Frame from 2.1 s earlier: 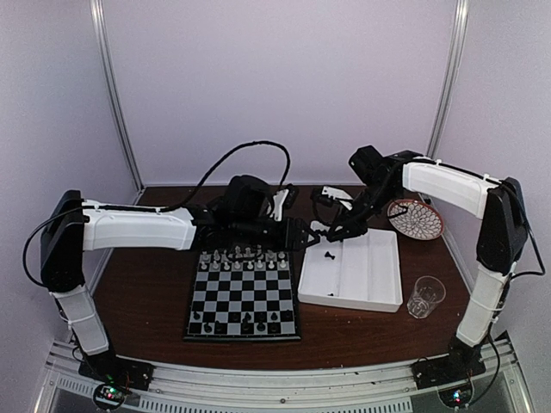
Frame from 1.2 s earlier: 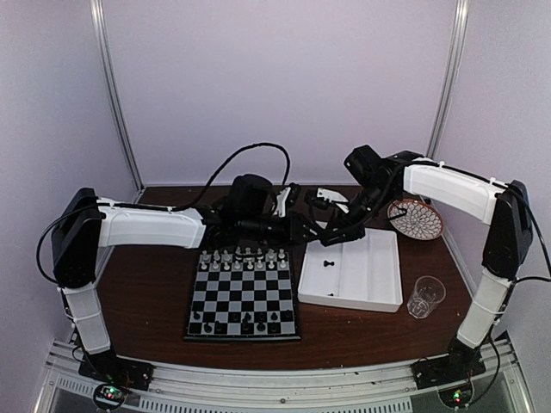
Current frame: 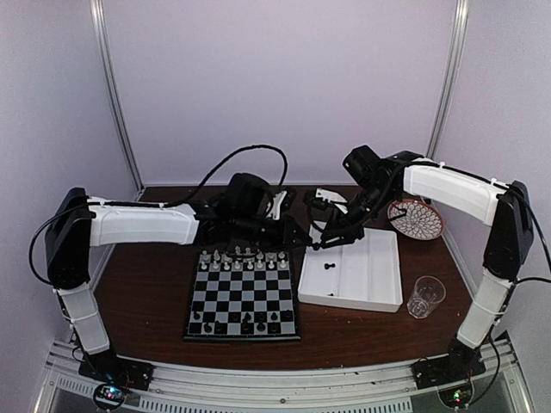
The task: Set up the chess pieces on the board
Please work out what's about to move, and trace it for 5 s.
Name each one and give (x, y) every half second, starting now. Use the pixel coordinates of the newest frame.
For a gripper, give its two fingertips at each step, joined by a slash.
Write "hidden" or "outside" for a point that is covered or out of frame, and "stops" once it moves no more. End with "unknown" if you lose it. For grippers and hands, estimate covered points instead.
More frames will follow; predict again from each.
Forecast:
black chess piece: (315, 246) (249, 272) (212, 316) (214, 320) (223, 322) (229, 325) stops
robot's left gripper: (308, 242)/(310, 241) (245, 266)/(248, 268) (220, 311)/(223, 314) (227, 313)/(230, 316) (232, 317)/(235, 320) (234, 320)/(236, 323) (233, 322)/(236, 325) (228, 319)/(236, 327) (224, 263)/(240, 277) (229, 257)/(246, 270) (230, 259)/(248, 270)
robot's right gripper: (322, 247)/(323, 240) (348, 273)/(349, 263) (347, 271)/(348, 261) (348, 273)/(349, 262) (348, 273)/(349, 262) (348, 273)/(349, 262) (348, 273)/(349, 262) (348, 273)/(349, 262) (338, 260)/(339, 250) (331, 265)/(332, 256) (328, 268)/(330, 260)

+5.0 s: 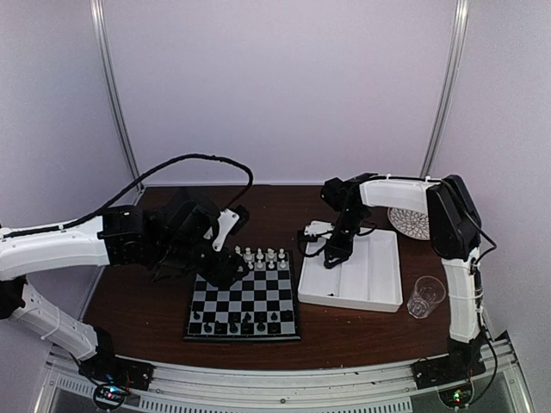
black chess piece: (329, 264) (327, 265) (327, 264) (325, 232) (323, 195) (319, 186) (316, 178) (317, 175) (317, 175) (314, 175) (270, 191)
robot's left gripper: (230, 258)/(248, 270) (230, 262)/(248, 273) (229, 263)/(248, 274) (231, 264)/(249, 275) (265, 214)/(283, 224) (299, 194)/(316, 202) (309, 178)/(321, 183) (311, 175)/(324, 179) (312, 176)/(322, 179) (316, 177)/(320, 178) (277, 174)/(280, 176)
robot's right gripper: (328, 267)/(330, 259) (325, 269)/(326, 261) (325, 268)/(326, 262) (325, 265)/(326, 261) (317, 193)/(319, 193) (313, 181)/(313, 185) (315, 170)/(315, 173) (317, 166)/(317, 170) (317, 169)/(317, 172) (316, 168)/(316, 173) (348, 161)/(349, 170)

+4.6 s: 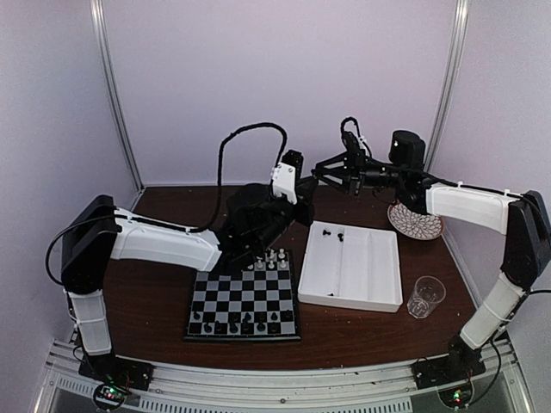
black chess piece: (313, 175) (254, 198) (206, 248) (179, 318) (186, 324) (191, 328) stops
robot's left gripper: (312, 179)/(316, 180) (257, 175)/(260, 177) (188, 268)/(191, 270) (174, 320)/(176, 321) (182, 327)/(184, 329) (188, 329)/(190, 331) (189, 327)/(191, 329) (187, 327)/(190, 329) (187, 326)/(192, 330) (189, 292)/(196, 298) (189, 226)/(199, 231)
robot's right gripper: (318, 167)/(317, 175) (358, 166)/(360, 173) (359, 187)/(363, 190) (359, 191)/(363, 193) (359, 194)/(363, 197) (359, 196)/(363, 198) (359, 196)/(363, 198) (359, 195)/(363, 197) (359, 196)/(363, 198) (356, 204)/(360, 204) (305, 300)/(302, 288)

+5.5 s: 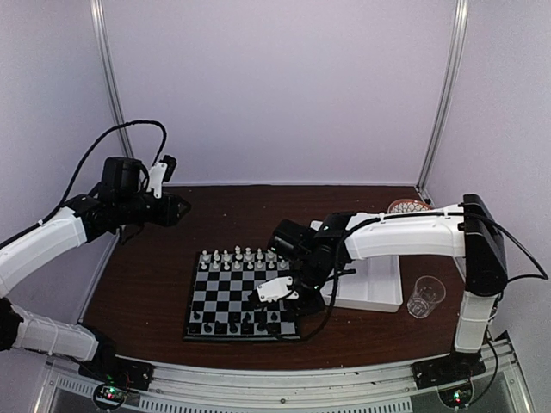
black chess piece: (274, 327) (274, 327) (274, 327) (279, 326) (286, 326) stops
robot's left gripper: (179, 204)/(190, 207) (181, 205)/(192, 207) (183, 206)/(193, 208) (184, 207)/(194, 209) (187, 211)/(197, 213) (189, 212)/(198, 214) stops
robot's right gripper: (290, 322)/(286, 310) (278, 328)/(274, 316) (276, 329)/(273, 320) (278, 327)/(277, 324) (287, 326)/(286, 323) (288, 327)/(286, 321) (292, 323)/(289, 315) (324, 235)/(326, 229) (331, 233)/(334, 229) (338, 237)/(343, 230) (335, 242)/(341, 236)

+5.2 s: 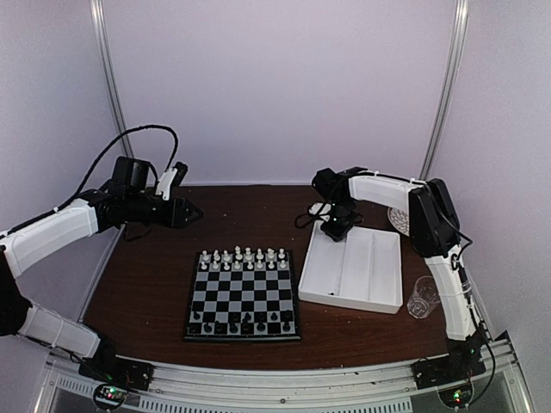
black pawn: (342, 237) hidden hidden hidden hidden hidden hidden hidden (344, 249) stops
robot's right gripper: (335, 241)/(339, 237) (329, 246)/(332, 242) (329, 238)/(334, 234) (329, 229)/(334, 225) (326, 237)/(331, 232) (326, 241)/(331, 236) (329, 243)/(332, 239) (332, 247)/(337, 242) (339, 251)/(343, 244) (339, 248)/(343, 241) (330, 233)/(335, 225)

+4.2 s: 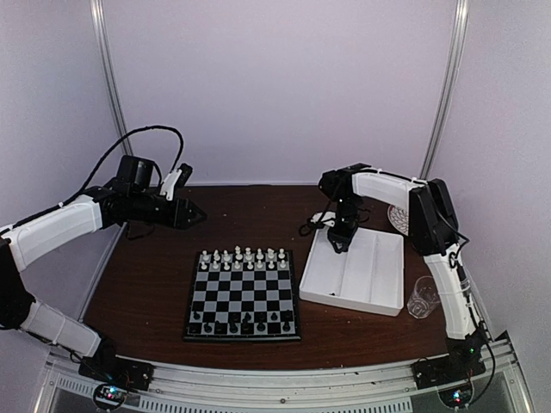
robot's left gripper: (196, 215)/(206, 217) (196, 215)/(206, 217) (197, 215)/(206, 217) (197, 216)/(207, 218) (198, 217)/(207, 218) (198, 217)/(207, 218) (198, 217)/(208, 218) (198, 215)/(208, 217) (199, 216)/(209, 218) (200, 218)/(209, 219) (238, 227)/(246, 227)
robot's right gripper: (340, 253)/(344, 245) (334, 239)/(339, 230) (329, 233)/(333, 225) (327, 237)/(332, 228) (332, 247)/(337, 240) (336, 237)/(342, 229) (341, 236)/(346, 229) (343, 239)/(349, 233) (344, 236)/(348, 232) (345, 237)/(347, 234) (338, 228)/(340, 226)

